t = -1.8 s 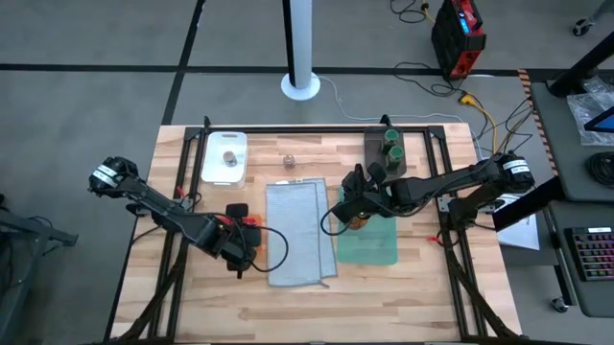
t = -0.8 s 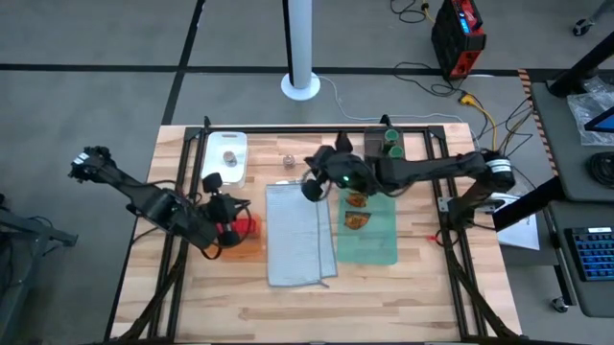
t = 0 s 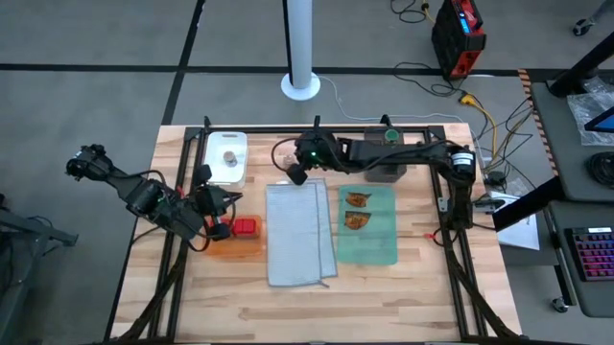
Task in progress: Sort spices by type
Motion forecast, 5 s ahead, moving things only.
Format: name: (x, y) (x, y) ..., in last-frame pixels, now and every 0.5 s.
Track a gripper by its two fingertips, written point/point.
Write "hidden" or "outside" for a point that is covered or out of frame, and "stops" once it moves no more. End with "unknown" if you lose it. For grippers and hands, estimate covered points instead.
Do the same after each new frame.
clear shaker with silver lid: (289, 162) hidden hidden hidden hidden hidden hidden hidden (281, 240) stops
robot's left gripper: (242, 195)/(242, 195) (242, 195)/(242, 195) (242, 195)/(242, 195) (242, 195)/(242, 195) (244, 197)/(244, 197) (254, 211)/(255, 212) (271, 234)/(272, 246) (280, 229)/(282, 247) (283, 230)/(285, 247) (286, 230)/(288, 243) (286, 229)/(288, 242)
robot's right gripper: (295, 153)/(295, 152) (284, 157)/(294, 149) (280, 162)/(294, 152) (283, 162)/(293, 155) (287, 163)/(292, 157) (288, 192)/(292, 183) (289, 241)/(291, 230) (285, 245)/(286, 234) (281, 245)/(282, 234) (281, 245)/(283, 233) (281, 249)/(283, 227)

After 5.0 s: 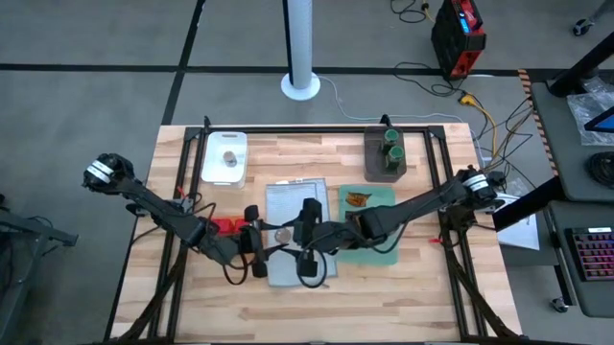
clear shaker with silver lid: (282, 236) (279, 248) (279, 250) (280, 248) (281, 247) (286, 242) (302, 226) (308, 214) stops
robot's left gripper: (286, 229)/(288, 242) (286, 240)/(287, 254) (287, 242)/(287, 257) (288, 241)/(288, 255) (288, 239)/(288, 254) (286, 235)/(287, 251) (281, 221)/(285, 236) (297, 206)/(303, 219) (310, 202)/(318, 215) (314, 205)/(320, 216) (311, 207)/(316, 217)
robot's right gripper: (281, 249)/(283, 227) (289, 257)/(289, 238) (284, 264)/(285, 240) (275, 262)/(275, 237) (274, 256)/(275, 239) (278, 251)/(279, 237) (299, 226)/(302, 215) (304, 213)/(307, 203) stops

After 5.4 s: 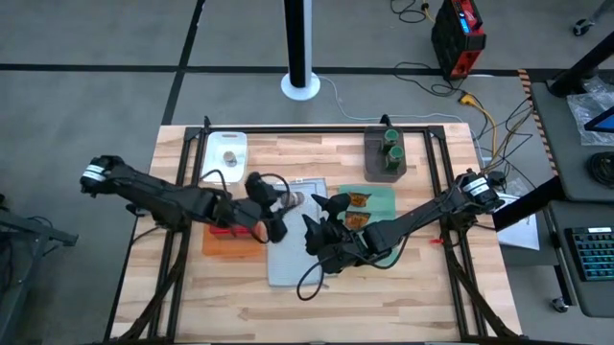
robot's left gripper: (292, 194)/(297, 204) (237, 153)/(244, 159) (218, 155)/(225, 162) (215, 158)/(223, 164) (219, 163)/(227, 169) (223, 161)/(231, 167) (226, 165)/(233, 171) (228, 168)/(235, 173) (229, 166)/(237, 172) (227, 165)/(236, 171) (223, 162)/(233, 169)

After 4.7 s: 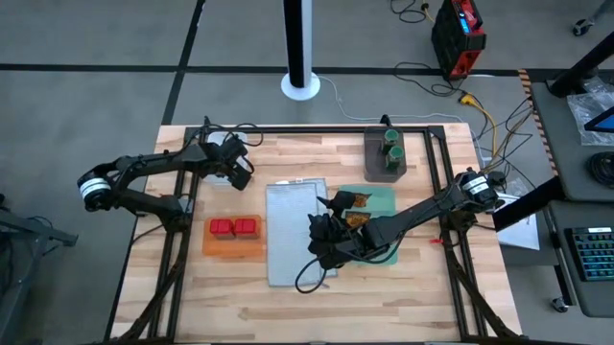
robot's left gripper: (226, 165)/(236, 172) (221, 159)/(231, 166) (227, 156)/(237, 164) (263, 183)/(269, 197) (283, 221)/(283, 238) (268, 212)/(267, 228) (255, 191)/(255, 207) (245, 188)/(244, 203) (237, 189)/(236, 203) (242, 194)/(241, 209) (243, 198)/(242, 213)
robot's right gripper: (309, 213)/(317, 198) (310, 213)/(317, 198) (310, 213)/(318, 199) (299, 221)/(305, 206) (287, 247)/(288, 228) (292, 246)/(290, 225) (321, 221)/(321, 198) (355, 212)/(356, 190) (385, 199)/(388, 179) (395, 200)/(397, 180) (391, 210)/(392, 188)

